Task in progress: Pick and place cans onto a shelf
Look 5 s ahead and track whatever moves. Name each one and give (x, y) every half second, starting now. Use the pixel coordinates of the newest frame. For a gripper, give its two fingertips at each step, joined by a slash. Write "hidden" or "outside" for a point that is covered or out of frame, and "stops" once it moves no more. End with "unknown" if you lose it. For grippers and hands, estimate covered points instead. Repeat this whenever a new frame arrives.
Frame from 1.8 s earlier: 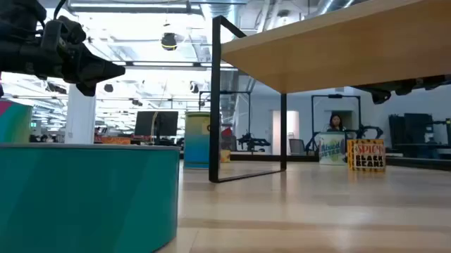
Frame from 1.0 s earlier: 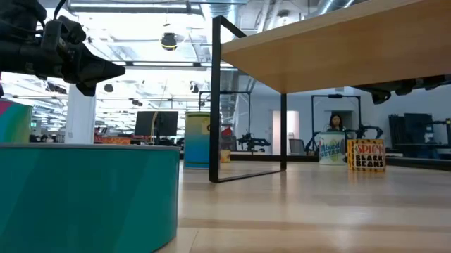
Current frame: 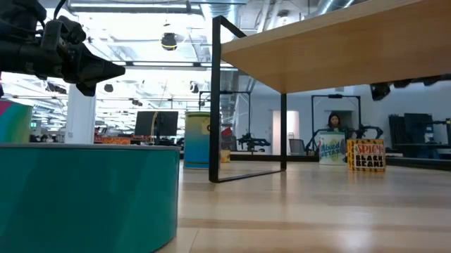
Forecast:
robot's right gripper: (342, 72)/(341, 74) (333, 60)/(333, 61) (319, 114)/(320, 114) (315, 128)/(323, 128) (317, 117)/(326, 117) (313, 122)/(320, 122) (311, 124)/(321, 124) (315, 127)/(325, 127) (315, 127)/(325, 126) (325, 118)/(331, 119) (314, 95)/(321, 99)

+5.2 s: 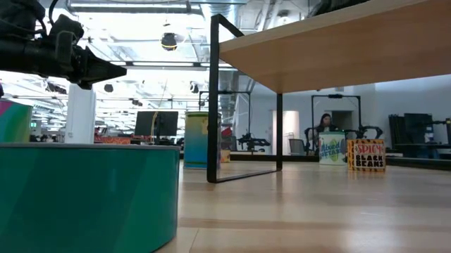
mixed vegetables can: (333, 148) (333, 148) (333, 148) (335, 148) (335, 148) (338, 148) (338, 148) (342, 148) (343, 148) stops
wooden shelf with black frame: (342, 77) (342, 77) (342, 77) (342, 76) (342, 76) (342, 76) (342, 75) (341, 74) (339, 71) stops
robot's right gripper: (312, 91)/(317, 93) (319, 110)/(324, 111) (311, 126)/(321, 126) (314, 136)/(324, 135) (315, 135)/(325, 135) (311, 130)/(325, 130) (316, 130)/(329, 128) (316, 136)/(328, 135) (314, 131)/(327, 130) (325, 135)/(337, 133) (328, 144)/(338, 142)

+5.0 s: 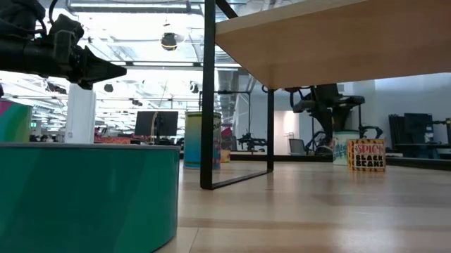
mixed vegetables can: (346, 148) (340, 148) (326, 130) (302, 87) hidden hidden hidden hidden hidden hidden hidden
robot's right gripper: (328, 144)/(338, 142) (325, 137)/(325, 137) (314, 120)/(315, 120) (296, 72)/(296, 72) (316, 14)/(316, 15) outside outside outside outside outside outside

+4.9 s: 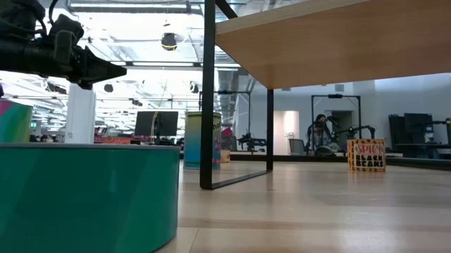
robot's right gripper: outside outside outside outside outside outside (278, 25)/(278, 25) (253, 19)/(253, 19) (256, 23)/(256, 24) (255, 22)/(255, 22) (277, 5)/(277, 5)

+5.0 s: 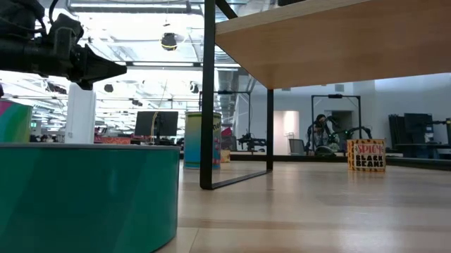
robot's left gripper: (126, 71)/(126, 71) (126, 71)/(126, 71) (133, 77)/(133, 77) (144, 80)/(144, 80) (121, 102)/(121, 102) (116, 108)/(117, 108) (114, 95)/(114, 94) (109, 104)/(110, 104) (112, 117)/(113, 117) (117, 136)/(116, 139) (119, 142)/(118, 143)
robot's right gripper: (277, 5)/(277, 5) (287, 9)/(287, 9) (302, 34)/(302, 34) (305, 27)/(305, 28) stops

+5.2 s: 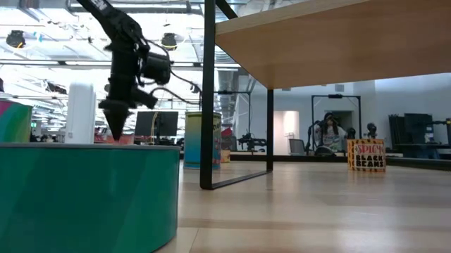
small orange-red can: (119, 147) (154, 59) (237, 4) hidden hidden hidden hidden hidden hidden hidden hidden
robot's left gripper: (117, 137)/(117, 137) (151, 47)/(151, 47) outside outside (293, 19)/(293, 19) (295, 33)/(294, 32) (296, 19)/(295, 16) (293, 14)/(292, 10) outside (199, 0)/(199, 0) (171, 24)/(171, 24)
robot's right gripper: (305, 27)/(305, 28) (311, 44)/(311, 44) (341, 35)/(341, 35) (346, 35)/(346, 35) (346, 35)/(346, 35) (346, 35)/(346, 35) (346, 35)/(346, 35) (346, 35)/(346, 35) (346, 36)/(346, 37) (332, 39)/(332, 39) (315, 16)/(316, 21)

